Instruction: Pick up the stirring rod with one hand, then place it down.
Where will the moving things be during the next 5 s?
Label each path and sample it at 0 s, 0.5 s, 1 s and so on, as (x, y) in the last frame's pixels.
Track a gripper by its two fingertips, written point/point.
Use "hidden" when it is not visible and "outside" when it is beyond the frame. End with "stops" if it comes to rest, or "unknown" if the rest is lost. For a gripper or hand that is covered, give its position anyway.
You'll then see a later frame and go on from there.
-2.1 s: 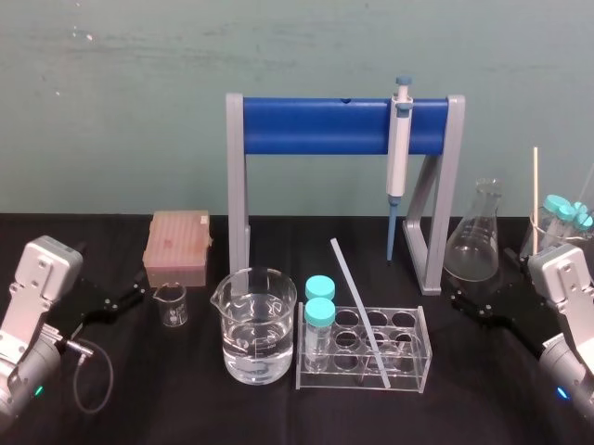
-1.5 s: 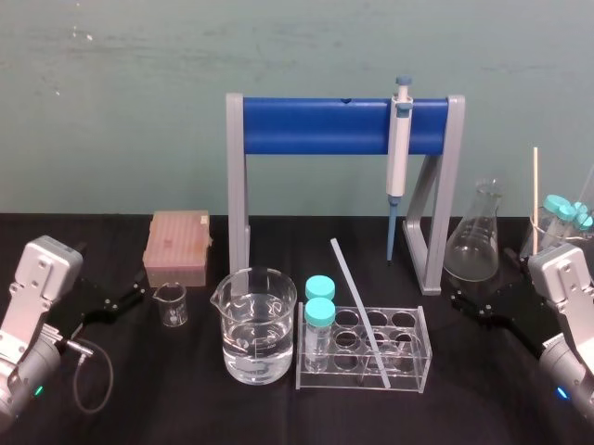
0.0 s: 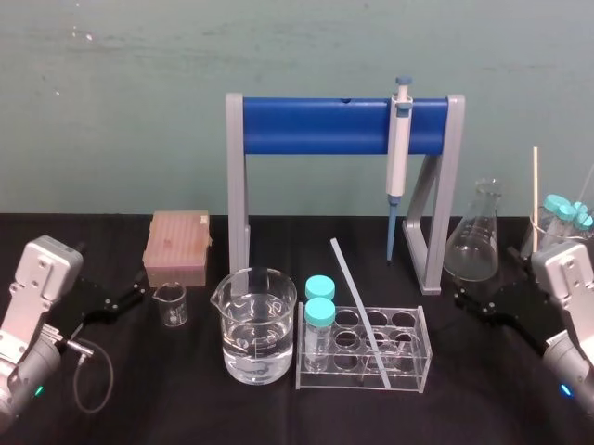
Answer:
translucent white stirring rod: (360, 313) (360, 313) (360, 313) (360, 313) (360, 313) (360, 313) (360, 313) (367, 299) (375, 281) (397, 228) (419, 167)
robot's right gripper: (454, 277)/(504, 252) (401, 210)/(450, 186) (315, 229)/(357, 200) (304, 267)/(345, 238) (306, 272)/(347, 244) (308, 270)/(344, 245) (318, 263)/(335, 251) (327, 260)/(331, 257) (334, 229)/(338, 226) (381, 157)/(386, 154) (405, 100)/(410, 97)

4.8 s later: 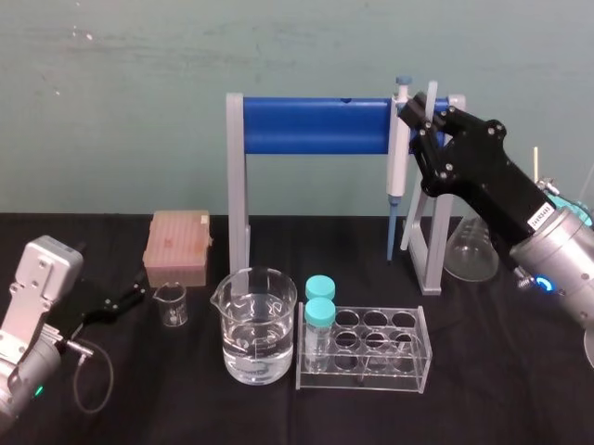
translucent white stirring rod: (420, 165) (419, 170) (417, 174) (415, 179) (414, 181) (413, 181) (412, 183) (407, 196) (399, 223) (387, 265) (375, 290)
robot's right gripper: (405, 101)/(410, 98) (403, 107)/(407, 104) (402, 115)/(407, 112) (398, 119)/(402, 115) (397, 118)/(401, 115) (396, 119)/(401, 116) (395, 121)/(399, 117) (393, 123)/(397, 120) (379, 173)/(383, 170) (369, 208)/(372, 205) (355, 237)/(358, 234)

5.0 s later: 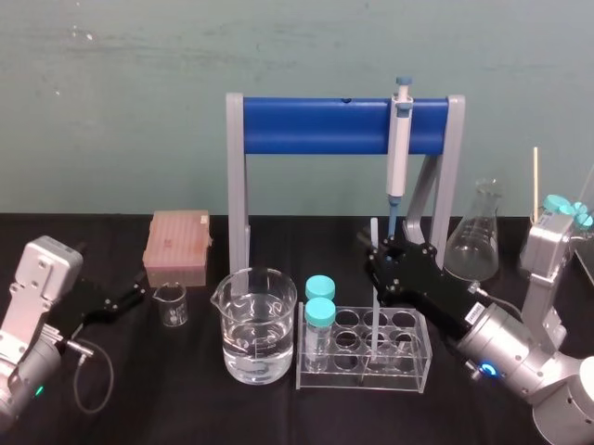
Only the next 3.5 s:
translucent white stirring rod: (375, 290) (370, 306) (370, 306) (360, 313) (356, 316) stops
robot's right gripper: (355, 237)/(358, 234) (348, 255)/(352, 252) (348, 256)/(351, 252) (337, 259)/(356, 243) (329, 266)/(365, 236) (424, 228)/(476, 216) (446, 253)/(499, 247) (447, 252)/(500, 246)

